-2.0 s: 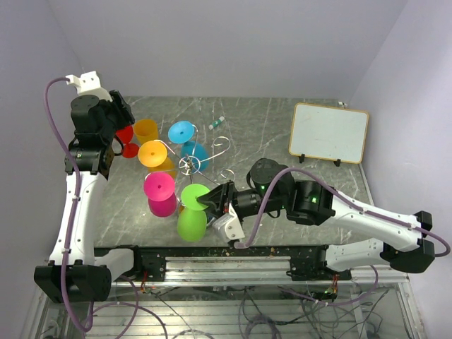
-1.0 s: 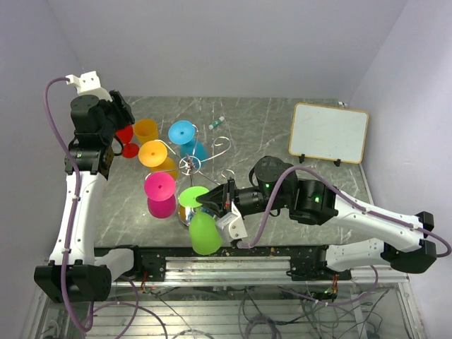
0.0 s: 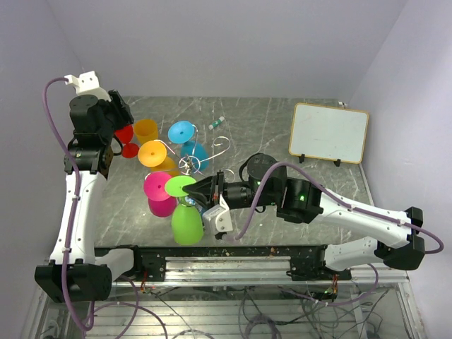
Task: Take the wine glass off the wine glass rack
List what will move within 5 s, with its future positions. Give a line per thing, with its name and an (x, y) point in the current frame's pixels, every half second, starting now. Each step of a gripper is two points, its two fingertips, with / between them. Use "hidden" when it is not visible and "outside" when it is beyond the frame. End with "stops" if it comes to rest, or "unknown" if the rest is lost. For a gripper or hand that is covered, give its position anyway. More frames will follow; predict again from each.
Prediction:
green plastic wine glass: (186, 214) (198, 214) (210, 214) (213, 223) (222, 183) (217, 137) (215, 124) (203, 119) (187, 116) (125, 109) (117, 123)
robot's left gripper: (111, 110)/(128, 106) (111, 110)/(127, 106) (109, 110)/(128, 105) (106, 115)/(126, 109) (100, 71)/(123, 68) (164, 90)/(173, 91) (169, 105)/(177, 110) (173, 111)/(177, 113) (170, 115)/(170, 115) (107, 114)/(107, 114) (86, 130)/(86, 130)
robot's right gripper: (182, 192)/(182, 191) (190, 181)/(190, 180) (210, 186)/(210, 185) (233, 190)/(234, 188) (250, 159)/(251, 158) (260, 127)/(262, 126) (254, 120)/(255, 120) (245, 115)/(247, 115) (231, 114)/(237, 113) (254, 121)/(271, 118) (267, 126)/(286, 124)

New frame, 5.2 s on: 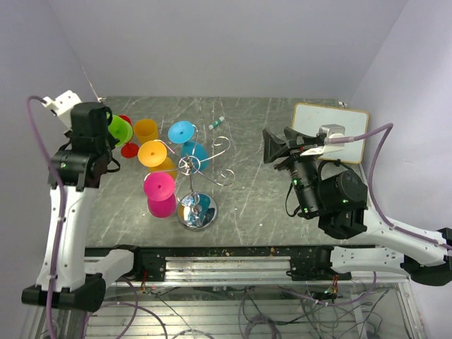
green plastic wine glass: (117, 130) (102, 139) (100, 143) (107, 149) (111, 152) (114, 154) (113, 155) stops
robot's left gripper: (100, 137)/(100, 137) (87, 151)/(87, 151) (88, 152)/(88, 152) (96, 157)/(96, 157) (100, 158)/(100, 158) (103, 159)/(104, 159) (100, 162)/(106, 156) (84, 157)/(103, 140) (79, 147)/(101, 129) (85, 145)/(107, 128) (87, 144)/(108, 128)
robot's right gripper: (265, 128)/(285, 126) (265, 132)/(285, 130) (267, 134)/(287, 132) (270, 136)/(289, 134) (265, 137)/(285, 135) (264, 137)/(283, 135) (260, 138)/(280, 136) (257, 140)/(278, 137) (238, 143)/(272, 131) (179, 183)/(197, 145) (165, 239)/(162, 201)

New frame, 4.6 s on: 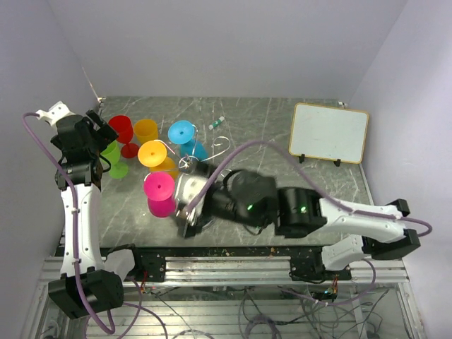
robot's right gripper: (169, 213)/(178, 171) (164, 234)/(161, 198) (156, 220)/(156, 183) (156, 216)/(155, 183) (156, 205)/(155, 187) (157, 200)/(156, 188) (157, 200)/(156, 188) (160, 202)/(158, 184) (160, 207)/(158, 185) (157, 196)/(156, 188) (157, 193)/(156, 190)

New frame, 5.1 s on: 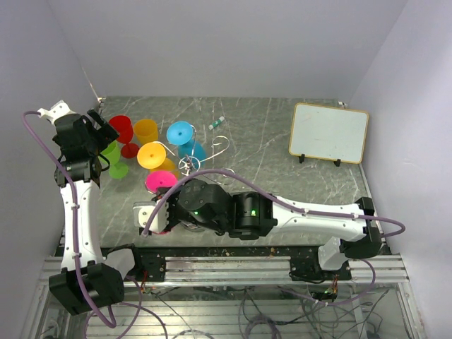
pink plastic wine glass: (161, 202) (162, 207) (157, 205) (153, 201) (159, 194) (165, 203) (163, 207) (189, 161) (235, 111) (220, 117) (201, 122)
robot's left gripper: (89, 143)/(110, 128) (89, 143)/(110, 128) (88, 143)/(110, 128) (89, 143)/(110, 128) (89, 143)/(110, 128) (89, 143)/(110, 128) (90, 144)/(110, 129) (71, 132)/(94, 114) (111, 92)/(133, 88) (165, 107)/(179, 116) (167, 116)/(175, 121)
robot's right gripper: (156, 192)/(156, 190) (157, 189)/(157, 188) (151, 190)/(151, 189) (144, 186)/(143, 185) (153, 179)/(153, 178) (166, 180)/(166, 179) (171, 191)/(171, 190) (210, 132)/(212, 131) (279, 103)/(280, 103) (260, 108)/(261, 108) (246, 108)/(247, 108)

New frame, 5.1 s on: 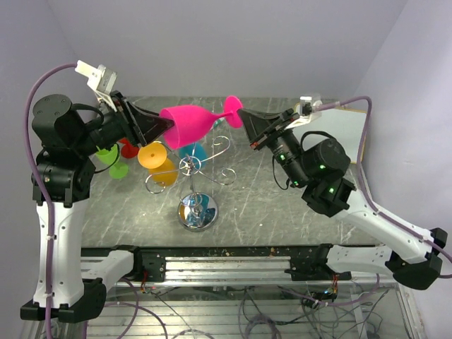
pink plastic wine glass: (196, 124) (185, 115) (131, 101) (124, 107) (115, 120) (121, 141) (126, 149) (131, 156) (135, 161) stops
robot's left gripper: (168, 118)/(173, 122) (166, 114)/(166, 114) (112, 105)/(112, 105) (110, 113)/(110, 113) (102, 127)/(102, 127) (110, 150)/(110, 150) (115, 156)/(115, 156) (121, 162)/(121, 162) (124, 162)/(124, 162) (114, 162)/(130, 155) (99, 138)/(124, 125)
robot's right gripper: (239, 109)/(240, 108) (233, 110)/(242, 106) (259, 129)/(284, 126) (271, 148)/(296, 147) (275, 146)/(299, 147) (276, 149)/(299, 151) (271, 150)/(298, 156) (273, 149)/(301, 154) (277, 151)/(304, 155) (278, 152)/(306, 156) (277, 150)/(306, 150)

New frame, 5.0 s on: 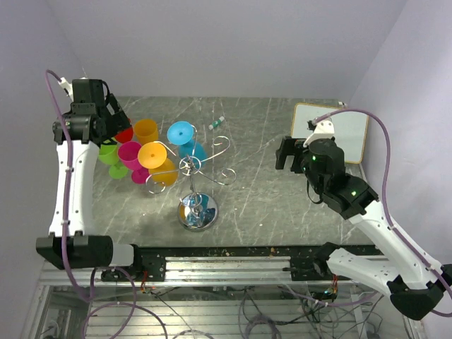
orange plastic wine glass: (158, 164) (158, 164) (158, 164) (158, 164) (154, 163) (145, 165) (146, 165) (148, 161) (151, 158) (155, 160) (153, 169)
robot's left gripper: (98, 139)/(124, 126) (113, 136)/(137, 122) (132, 166)/(147, 152) (141, 161)/(152, 150) (145, 157)/(149, 154) (146, 151)/(146, 151) (147, 150)/(147, 150) (146, 144)/(146, 144) (150, 139)/(150, 139) (157, 144)/(157, 144) (158, 155)/(158, 155)
robot's right gripper: (278, 150)/(306, 150) (260, 138)/(288, 131) stops

